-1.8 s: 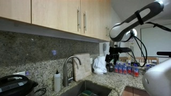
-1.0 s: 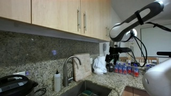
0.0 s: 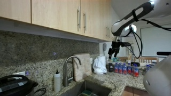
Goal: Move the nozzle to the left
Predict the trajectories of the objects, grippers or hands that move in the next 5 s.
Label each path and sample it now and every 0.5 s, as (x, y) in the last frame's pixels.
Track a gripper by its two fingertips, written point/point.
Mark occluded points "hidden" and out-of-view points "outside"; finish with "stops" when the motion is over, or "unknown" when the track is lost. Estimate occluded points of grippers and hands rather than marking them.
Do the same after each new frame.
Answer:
gripper: (115, 58)/(110, 59) (105, 58)/(102, 58) (101, 65)/(97, 64) (96, 66)/(94, 66) (96, 65)/(94, 65) (93, 66)/(92, 66) (92, 71)/(94, 72) (92, 71)/(96, 73) (87, 66)/(92, 69) (86, 66)/(91, 68) (84, 66)/(88, 69)

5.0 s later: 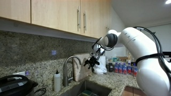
gripper: (84, 66)/(88, 69) (82, 64)/(86, 67) (81, 63)/(83, 66) (79, 64)/(82, 67) (79, 65)/(82, 67) (79, 66)/(83, 68) (79, 70)/(83, 72) (80, 69)/(85, 72) (82, 66)/(87, 69) (81, 65)/(85, 68) (80, 66)/(85, 69)

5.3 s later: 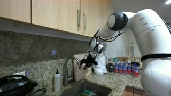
curved steel faucet spout: (72, 67) (71, 67) (70, 68) (69, 68) (67, 68) (66, 68) stops
gripper: (79, 66)/(84, 69) (78, 66)/(82, 69) (76, 67)/(81, 70) (73, 67)/(78, 71) (69, 68)/(73, 73) (65, 69)/(68, 74) (62, 70)/(64, 75) (62, 70)/(64, 75) (62, 71)/(64, 76) (61, 69)/(63, 75) (61, 68)/(60, 73)

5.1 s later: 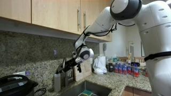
gripper: (61, 67)/(60, 72) (60, 70)/(60, 75) (68, 67)/(65, 70) (69, 64)/(66, 68) (66, 57)/(63, 61) (64, 65)/(61, 69) (62, 63)/(59, 67) (59, 62)/(56, 66) (57, 58)/(53, 63) (61, 58)/(57, 62) (65, 59)/(62, 63)

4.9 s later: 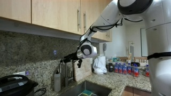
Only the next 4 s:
gripper: (64, 58)/(61, 62) (65, 60)/(63, 62) (63, 61)/(63, 61) (62, 61)/(62, 61) (60, 61)/(60, 61) (58, 59)/(58, 59) (60, 58)/(60, 58) (70, 60)/(70, 60) (79, 73)/(78, 74)

